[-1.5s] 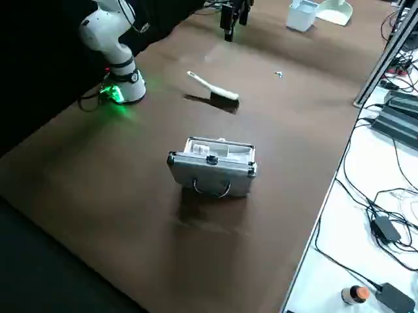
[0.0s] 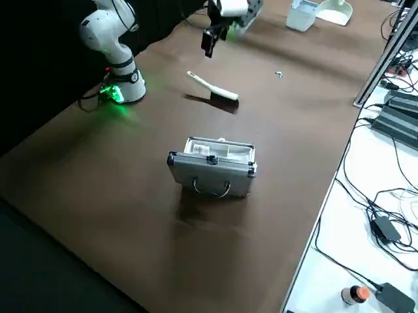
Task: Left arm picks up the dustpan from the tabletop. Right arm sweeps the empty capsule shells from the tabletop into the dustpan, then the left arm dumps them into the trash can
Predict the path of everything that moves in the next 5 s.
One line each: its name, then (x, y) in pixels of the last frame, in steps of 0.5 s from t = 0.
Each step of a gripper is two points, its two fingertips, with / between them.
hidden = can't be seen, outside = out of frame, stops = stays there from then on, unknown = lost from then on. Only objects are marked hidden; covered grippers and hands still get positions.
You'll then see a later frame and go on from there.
robot's right gripper: (210, 57)/(222, 41) (205, 68)/(218, 55) (208, 71)/(221, 61) (205, 76)/(215, 67) (202, 80)/(211, 72) (201, 85)/(208, 77) (199, 87)/(206, 80) (199, 88)/(205, 82) stops

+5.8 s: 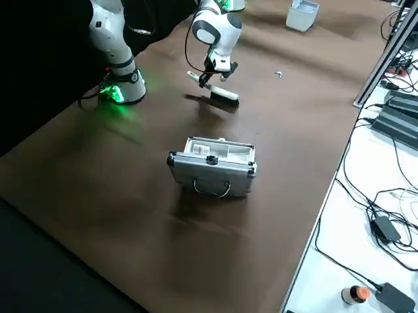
white hand brush with black bristles: (217, 91) (217, 91) (221, 88) (231, 81) (241, 75) (249, 73) (257, 74) (264, 74) (266, 73) (269, 71) (271, 70)
pale green dustpan: hidden hidden (321, 15) (309, 29) (296, 42) (292, 49) (292, 53) (291, 57) stops
robot's left gripper: outside outside outside (326, 9)/(321, 7) (315, 18)/(310, 16) (311, 21)/(306, 20) (311, 31)/(306, 29) (312, 34)/(307, 32) stops
robot's right gripper: (201, 87)/(204, 84) (201, 87)/(204, 84) (202, 86)/(205, 84) (211, 76)/(213, 74) (224, 69)/(227, 67) (234, 66)/(237, 64) (241, 70)/(244, 68) (249, 69)/(252, 66) (251, 67)/(254, 64) (255, 66)/(257, 64) (258, 66)/(261, 64)

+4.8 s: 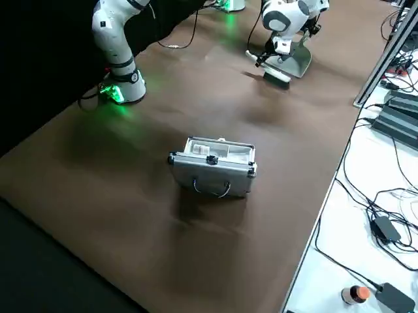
white hand brush with black bristles: (270, 70) (271, 68) (272, 66) (273, 64) (274, 62) (274, 61) (275, 59) (277, 59) (278, 58) (278, 56) (280, 54)
robot's right gripper: (257, 66)/(260, 64) (259, 65)/(262, 63) (259, 63)/(262, 60) (260, 61)/(263, 59) (258, 58)/(261, 56) (259, 55)/(262, 53) (261, 55)/(264, 53) (264, 55)/(267, 53) (264, 54)/(267, 51) (264, 51)/(268, 48) (266, 47)/(269, 44)

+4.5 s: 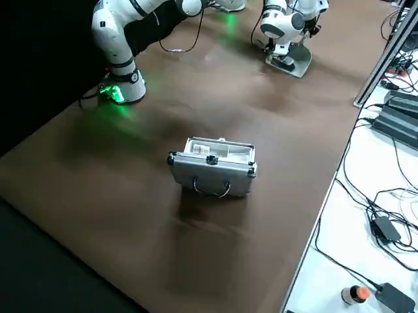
white hand brush with black bristles: (278, 56) (280, 54) (281, 52) (281, 54) (280, 57) (280, 60) (281, 66) (282, 73) (280, 77) (276, 79) (261, 82)
pale green dustpan: (291, 57) (291, 57) (291, 57) (292, 57) (293, 57) (294, 57) (300, 54) (307, 50) (315, 38) (323, 21) (329, 7)
robot's left gripper: (312, 35)/(306, 33) (312, 35)/(306, 33) (312, 35)/(307, 33) (313, 34)/(308, 33) (313, 34)/(308, 32) (313, 35)/(308, 33) (315, 35)/(310, 34) (322, 32)/(316, 30) (329, 26)/(323, 24) (337, 13)/(330, 12) (337, 7)/(331, 5)
robot's right gripper: (264, 51)/(268, 49) (266, 47)/(269, 44) (269, 44)/(272, 41) (270, 40)/(274, 37) (267, 44)/(270, 41) (265, 57)/(267, 55) (266, 66)/(268, 63) (267, 71)/(269, 68) (269, 76)/(272, 74) (263, 75)/(266, 72) (248, 75)/(251, 72)

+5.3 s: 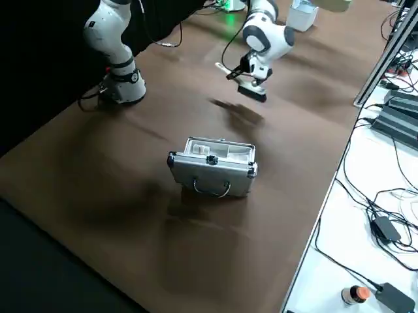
white hand brush with black bristles: (244, 83) (232, 84) (221, 85) stops
robot's left gripper: (341, 0)/outside outside outside outside outside outside outside outside outside stops
robot's right gripper: (226, 78)/(229, 76) (209, 81)/(211, 79) (201, 82)/(204, 79) (201, 80)/(204, 77) (202, 81)/(205, 78) (203, 81)/(205, 79) (203, 82)/(208, 77) (205, 79)/(214, 69) (227, 60)/(237, 49) (240, 57)/(252, 46) (242, 60)/(253, 46)

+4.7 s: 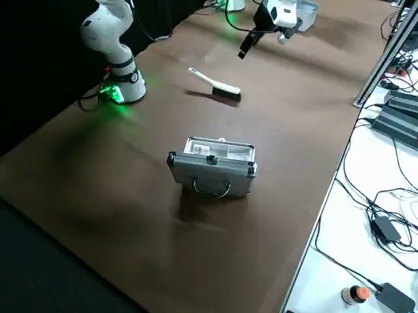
robot's right gripper: (242, 56)/(253, 45) (244, 59)/(254, 45) (239, 48)/(251, 35) (240, 49)/(251, 35) (236, 43)/(247, 30) (235, 43)/(246, 30) (233, 45)/(246, 31) (235, 45)/(247, 31) (234, 50)/(246, 35) (235, 50)/(247, 35) (233, 47)/(247, 32)

